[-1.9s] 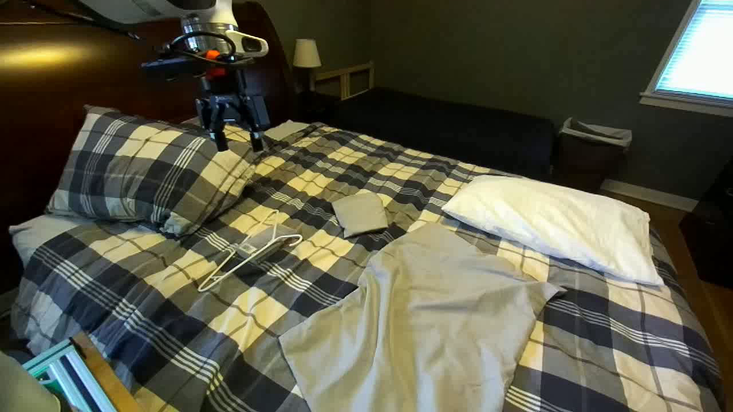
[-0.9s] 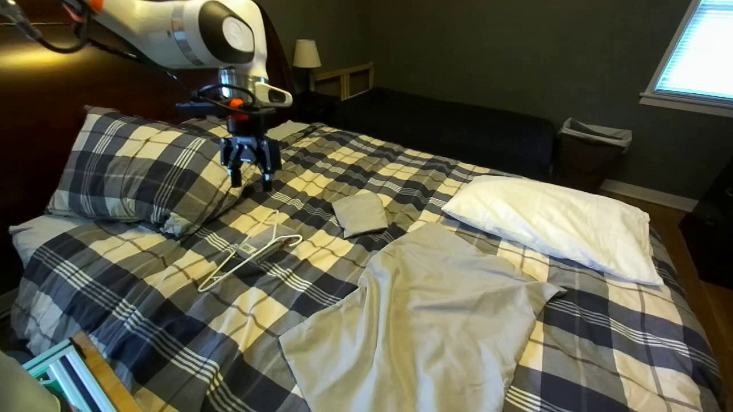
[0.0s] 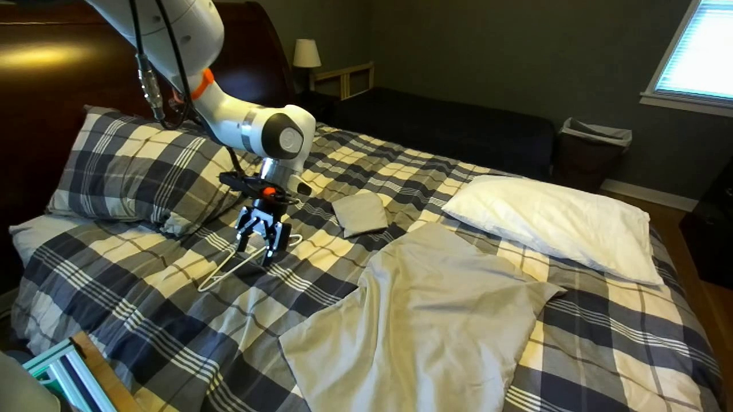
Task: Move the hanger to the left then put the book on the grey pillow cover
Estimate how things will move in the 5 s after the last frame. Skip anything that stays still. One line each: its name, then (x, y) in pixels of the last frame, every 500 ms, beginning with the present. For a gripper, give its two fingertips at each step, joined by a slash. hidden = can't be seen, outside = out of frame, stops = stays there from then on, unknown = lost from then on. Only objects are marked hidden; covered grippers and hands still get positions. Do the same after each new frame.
gripper: (266, 266)/(242, 253) (259, 275)/(237, 261) (264, 271)/(241, 259) (274, 259)/(252, 247) (271, 261)/(254, 254) (270, 258)/(252, 253) (266, 253)/(249, 249) (273, 257)/(262, 254) stops

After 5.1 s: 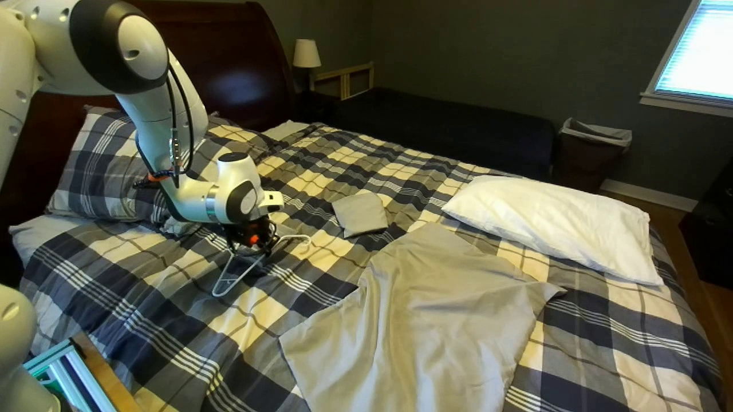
white plastic hanger: (258, 250) (246, 225) (236, 215) (216, 211) (200, 218) (192, 227) stops
gripper: (269, 253)/(267, 253) (257, 227)/(255, 226) (251, 221)/(249, 219) (229, 222)/(227, 220) (207, 231)/(205, 229) (206, 236)/(195, 227) (257, 229)/(236, 215) (289, 238)/(268, 225) (291, 240)/(270, 227) (290, 254)/(271, 240) (281, 251)/(262, 236)

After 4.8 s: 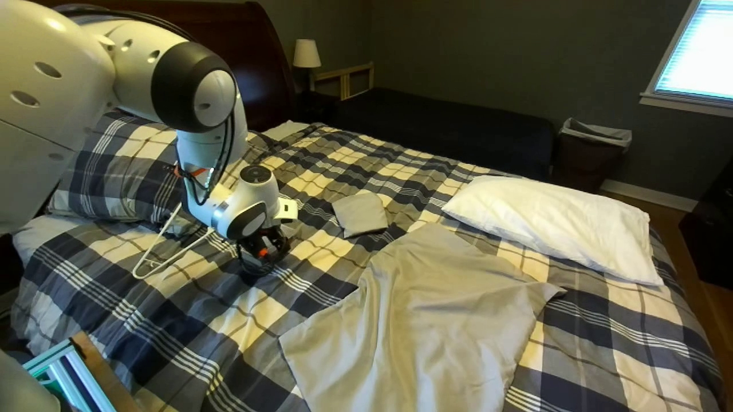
grey paperback book: (268, 246) (269, 247) (269, 248) (269, 248) (270, 242) (271, 237) (270, 243) (281, 235) (331, 212) (340, 216) (351, 222)
gripper: (282, 251)/(263, 236) (284, 254)/(266, 238) (281, 249)/(269, 238) (275, 239)/(268, 233) (278, 238)/(271, 233) (283, 233)/(276, 229) (282, 239)/(274, 236) (287, 228)/(279, 225) (341, 204)/(334, 200) (345, 212)/(339, 207) (350, 208)/(342, 202)

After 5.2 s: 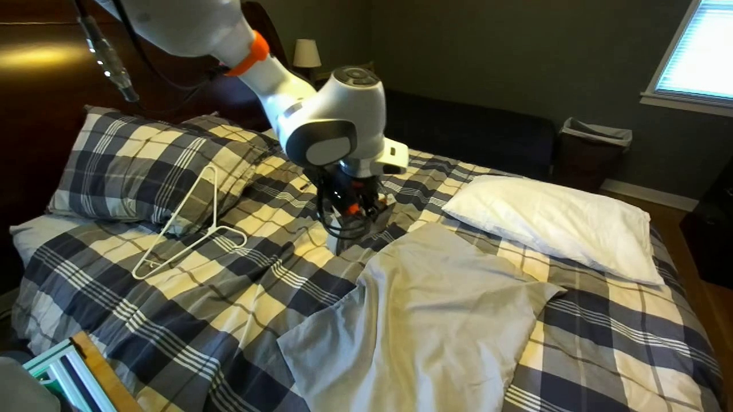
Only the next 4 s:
grey paperback book: (356, 224) (386, 245) (376, 251) (390, 272) (408, 287) (413, 284) (412, 294) (421, 302) (427, 315)
gripper: (370, 222)/(362, 215) (405, 244)/(397, 235) (391, 247)/(383, 237) (410, 274)/(402, 262) (428, 292)/(422, 280) (432, 289)/(426, 277) (428, 298)/(423, 287) (435, 306)/(430, 295) (448, 325)/(436, 298)

